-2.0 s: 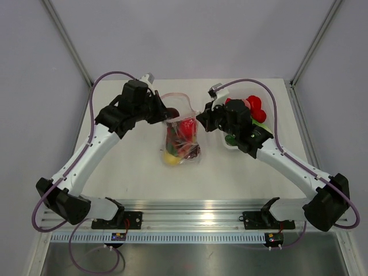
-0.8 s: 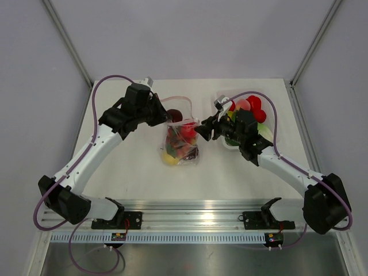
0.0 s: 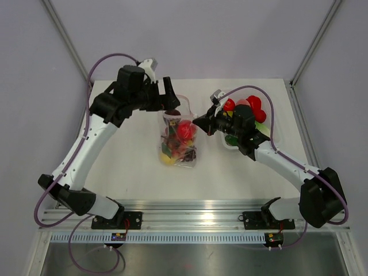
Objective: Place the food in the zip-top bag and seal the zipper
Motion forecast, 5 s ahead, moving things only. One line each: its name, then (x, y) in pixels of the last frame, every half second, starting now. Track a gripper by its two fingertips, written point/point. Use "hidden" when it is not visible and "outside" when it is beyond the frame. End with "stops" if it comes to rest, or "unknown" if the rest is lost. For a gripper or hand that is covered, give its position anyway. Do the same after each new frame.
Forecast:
clear zip-top bag of toy food: (178, 135) (177, 138) (177, 142) stops
robot's left gripper: (160, 104)/(180, 103) (189, 106)/(196, 123) (203, 112)/(203, 124) (200, 123)/(199, 132) (201, 123)/(199, 133) (199, 122)/(198, 133) (199, 124)/(199, 131) (198, 124)/(198, 131) (202, 119)/(201, 131) (209, 114)/(206, 124) (202, 126)/(200, 133)
robot's right gripper: (193, 121)/(193, 121) (194, 124)/(194, 124) (195, 129)/(195, 129) stops

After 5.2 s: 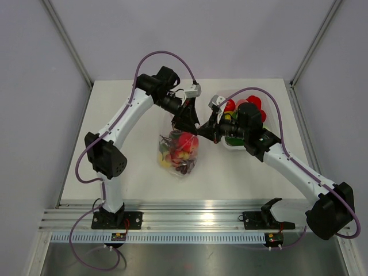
clear zip-top bag of toy food: (178, 144) (177, 144) (177, 144) (177, 144) (177, 144) (180, 144) (185, 145) (191, 145) (194, 145) (199, 143) (199, 142)
robot's left gripper: (200, 128)/(198, 133) (198, 127)/(196, 131) (198, 128)/(198, 131) (199, 128)/(199, 129) (199, 128)/(199, 129) (199, 126)/(199, 127) (196, 126)/(196, 127) (192, 126)/(192, 127) (182, 126)/(182, 126) (171, 132)/(171, 133) (163, 136)/(163, 136)
robot's right gripper: (195, 131)/(195, 131) (195, 131)/(195, 131) (195, 132)/(195, 132) (195, 131)/(195, 131) (195, 131)/(196, 129) (198, 128)/(198, 128) (201, 126)/(201, 126) (209, 124)/(209, 124) (214, 121)/(214, 121) (222, 117)/(222, 117) (223, 114)/(223, 114)

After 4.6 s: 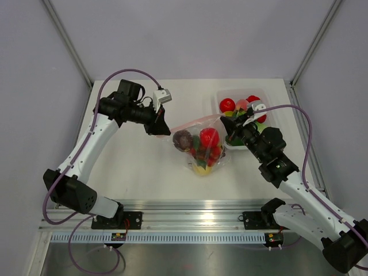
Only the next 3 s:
clear zip-top bag of toy food: (200, 143) (198, 141) (192, 136) (171, 118) (159, 107) stops
robot's left gripper: (170, 132)/(170, 133) (162, 136)/(163, 137) (159, 130)/(160, 130) (133, 82)/(133, 82) (131, 99)/(143, 106) (138, 114)/(150, 119) (144, 134)/(159, 140)
robot's right gripper: (222, 116)/(222, 116) (223, 114)/(223, 114) (216, 112)/(216, 112) (186, 79)/(186, 79) (188, 114)/(197, 108) (210, 117)/(229, 113) (233, 128)/(254, 129)

